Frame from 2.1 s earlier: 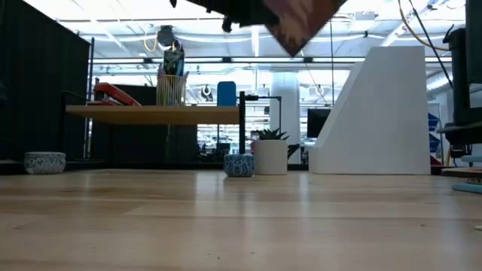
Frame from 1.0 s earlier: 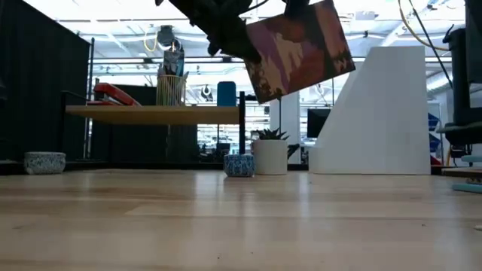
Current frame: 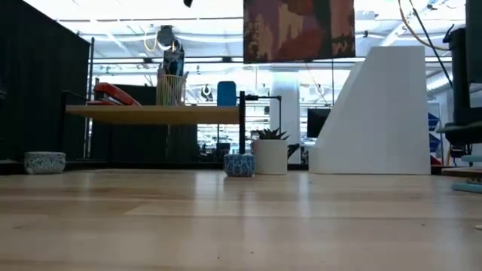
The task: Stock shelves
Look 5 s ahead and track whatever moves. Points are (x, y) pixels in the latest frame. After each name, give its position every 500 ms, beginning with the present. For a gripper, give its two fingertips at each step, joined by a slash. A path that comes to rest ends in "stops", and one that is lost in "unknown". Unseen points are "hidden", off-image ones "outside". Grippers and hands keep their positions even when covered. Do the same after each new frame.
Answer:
patterned notebook: (299, 25) (313, 2) hidden hidden hidden (337, 28) (334, 39) (331, 43) (349, 37) hidden hidden
left gripper: outside outside outside outside outside (313, 7)/(309, 9) (311, 17)/(307, 19) (310, 20)/(307, 22) (307, 24)/(301, 29) (303, 31)/(296, 38) (298, 38)/(292, 48)

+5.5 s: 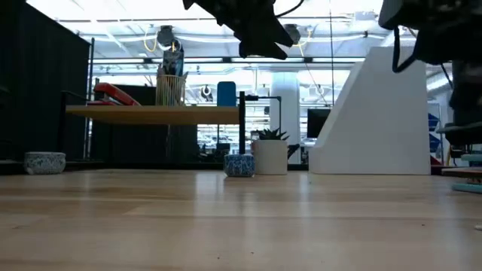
blue floral tin: (240, 166) (240, 166) (240, 166) (240, 166) (240, 166) (240, 166) (240, 166) (240, 166) (239, 166) (238, 165) (260, 165)
left gripper: (293, 45)/(287, 58) (296, 42)/(289, 56) (297, 38)/(289, 52) (285, 27)/(276, 41) (240, 17)/(231, 29) (217, 33)/(210, 40) (193, 49)/(188, 51) (184, 56)/(179, 56) stops
right gripper: outside outside outside (376, 85)/(369, 75) (310, 57)/(304, 62) (280, 87)/(282, 92) (250, 116)/(261, 122) (233, 143)/(251, 147) (224, 157)/(246, 158) (224, 162)/(244, 160) (254, 161)/(261, 158)

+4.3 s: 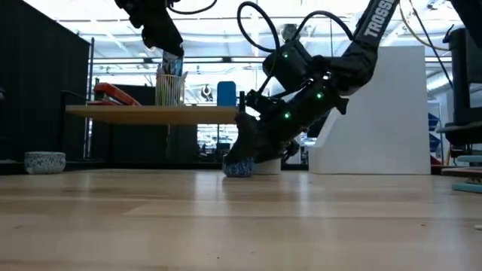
blue floral tin: (238, 166) (237, 164) (294, 167) (350, 169) (393, 170) (413, 169) (398, 154) (401, 185) stops
left gripper: (184, 56)/(179, 56) (184, 56)/(179, 56) (184, 56)/(179, 56) (184, 56)/(179, 56) (184, 56)/(179, 56) (184, 56)/(179, 56) (184, 56)/(179, 56) (184, 56)/(179, 56) (136, 79)/(140, 79) (88, 102)/(101, 102) (73, 113)/(86, 112)
right gripper: (224, 163)/(245, 160) (224, 161)/(244, 160) (298, 161)/(288, 156) (373, 161)/(331, 151) (428, 161)/(363, 150) (451, 160)/(375, 149) (432, 144)/(361, 135) (454, 148)/(354, 157) (392, 141)/(336, 147) (330, 134)/(318, 137) (313, 129)/(313, 135)

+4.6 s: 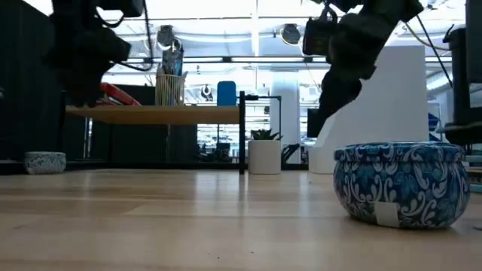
white patterned tin: (45, 163) (46, 163) (46, 163) (47, 163) (47, 163) (46, 163) (54, 163) (62, 161) stops
left gripper: (78, 107)/(93, 107) (72, 114)/(85, 113) (65, 122)/(77, 120) (59, 129)/(69, 126) (56, 133)/(72, 131) (50, 145)/(70, 143) (50, 160)/(64, 157) (65, 159)/(71, 158) (68, 155)/(78, 154) (66, 152)/(81, 151) (63, 156)/(81, 154)
right gripper: (317, 132)/(314, 135) (312, 128)/(313, 135) (308, 124)/(312, 136) (303, 120)/(310, 136) (302, 119)/(309, 133) (301, 118)/(308, 131) (300, 118)/(308, 131) (300, 118)/(308, 131) (297, 118)/(307, 131) (296, 118)/(307, 130) (294, 117)/(306, 115)

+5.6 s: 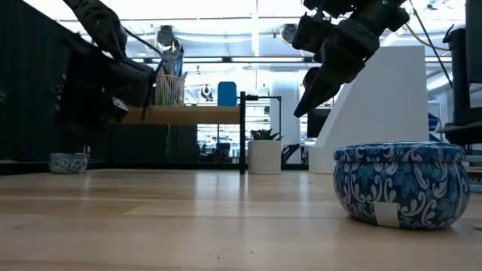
white patterned tin: (69, 163) (101, 165) (134, 167) (134, 167) (162, 168) (217, 168) (270, 170) (333, 172) stops
left gripper: (68, 157)/(81, 156) (98, 157)/(105, 156) (136, 131)/(142, 129) (114, 146)/(127, 146) (117, 159)/(141, 170) (100, 156)/(186, 182) (137, 162)/(234, 183) (183, 166)/(288, 183) (193, 78)/(264, 108) (164, 21)/(211, 32) (139, 44)/(176, 51)
right gripper: (294, 117)/(306, 115) (294, 117)/(306, 115) (305, 114)/(313, 117) (337, 96)/(333, 101) (382, 100)/(359, 114) (405, 105)/(370, 125) (405, 96)/(369, 121) (403, 90)/(368, 118) (380, 90)/(355, 117) (312, 77)/(316, 99) (307, 81)/(314, 100)

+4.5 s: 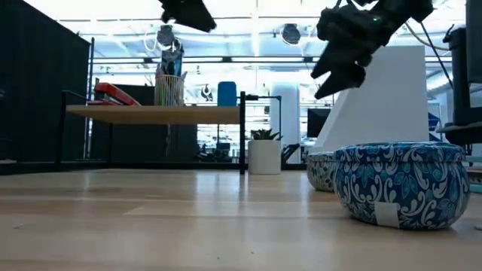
red stapler: (114, 96) (114, 96) (114, 96) (114, 96) (114, 96) (113, 95) (110, 70) (104, 38) (92, 41) (58, 90) (25, 145)
left gripper: (164, 21)/(211, 32) (139, 44)/(176, 51) (114, 67)/(141, 71) (106, 85)/(129, 88) (106, 98)/(128, 103) (114, 103)/(123, 103) (112, 75)/(117, 74) (105, 38)/(109, 38) (90, 41)/(95, 41) (48, 93)/(55, 92) (8, 132)/(17, 133)
right gripper: (312, 77)/(316, 99) (307, 81)/(314, 100) (303, 84)/(313, 101) stops

